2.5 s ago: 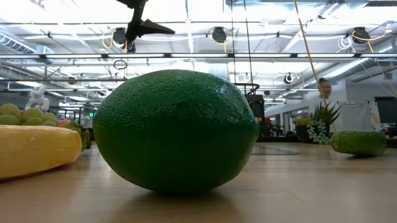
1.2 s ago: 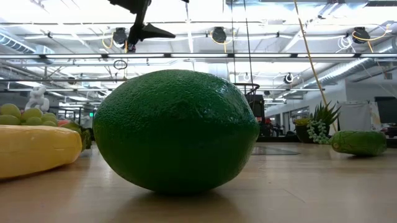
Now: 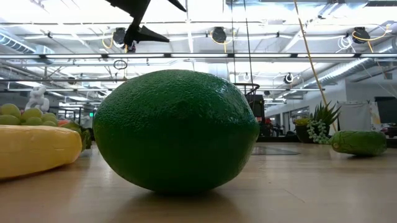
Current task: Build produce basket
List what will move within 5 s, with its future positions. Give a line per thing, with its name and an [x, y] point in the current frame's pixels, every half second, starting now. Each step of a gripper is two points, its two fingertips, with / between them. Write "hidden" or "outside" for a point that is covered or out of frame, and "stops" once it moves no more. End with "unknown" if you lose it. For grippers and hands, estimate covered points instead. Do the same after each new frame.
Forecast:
bright green lime: hidden hidden hidden hidden [213, 55] [231, 70] [237, 84] [238, 96] [239, 103] stops
robot's left gripper: [171, 41]/[187, 11] [174, 38]/[189, 7] [173, 34]/[185, 1] [150, 27]/outside [143, 28]/outside [134, 38]/[141, 9] [135, 37]/[145, 6] [159, 9]/outside [176, 15]/outside [170, 75]/outside [177, 123]/[151, 78]
robot's right gripper: outside outside outside outside [206, 45]/[219, 53] [223, 69]/[236, 73] [231, 78]/[248, 82] [244, 22]/[251, 32] [271, 4]/[273, 16] [290, 5]/[292, 20] [288, 2]/[290, 18]

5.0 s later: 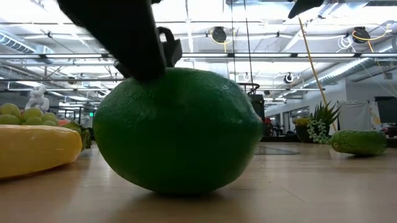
large dark green lime: [177, 131] [187, 130] hidden hidden hidden hidden hidden hidden hidden hidden hidden
robot's left gripper: [177, 123]/[151, 78] [197, 143]/[195, 131] [185, 99]/[178, 72] [193, 22]/outside outside outside outside outside outside outside outside
robot's right gripper: [288, 2]/[290, 18] [283, 4]/[285, 20] [279, 3]/[283, 19] outside/[270, 10] outside/[259, 8] outside outside outside outside outside outside

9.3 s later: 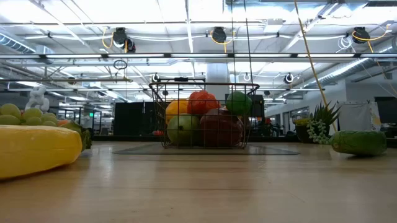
large dark green lime: hidden hidden hidden [225, 78] [227, 99] [226, 106] stops
robot's left gripper: outside outside [211, 45]/[226, 29] [216, 82]/[235, 67] [216, 82]/[237, 62] [208, 57]/[226, 36] [190, 46]/[207, 26] [184, 39]/[201, 18] [185, 35]/[201, 12] [181, 38]/[198, 16] [181, 38]/[198, 15]
robot's right gripper: outside outside outside outside outside outside [296, 6]/[296, 11] [308, 28]/[306, 37] [324, 42]/[313, 52] [357, 61]/[327, 76] [376, 89]/[337, 102]

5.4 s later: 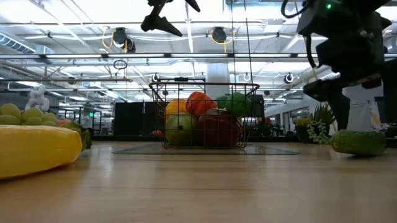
green cucumber: [359, 143] [354, 142] [341, 106] [324, 61] [308, 15] hidden hidden hidden hidden hidden hidden
robot's left gripper: [182, 36]/[200, 13] [183, 35]/[200, 11] [184, 34]/[200, 10] [177, 26]/[191, 2] [155, 12]/outside outside outside outside outside [141, 3]/outside [140, 5]/outside
robot's right gripper: [382, 109]/[341, 119] [375, 137]/[340, 141] [355, 124]/[337, 129] [333, 55]/[319, 68] outside/[278, 3] outside outside outside outside outside outside

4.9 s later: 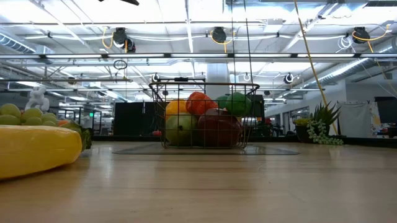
robot's left gripper: [140, 5]/outside [139, 6]/outside [139, 6]/outside [139, 6]/outside [139, 6]/outside [139, 6]/outside [141, 2]/outside outside [135, 7]/outside [119, 17]/outside [120, 19]/outside
robot's right gripper: outside outside outside outside outside outside outside outside outside outside [195, 2]/[197, 14]

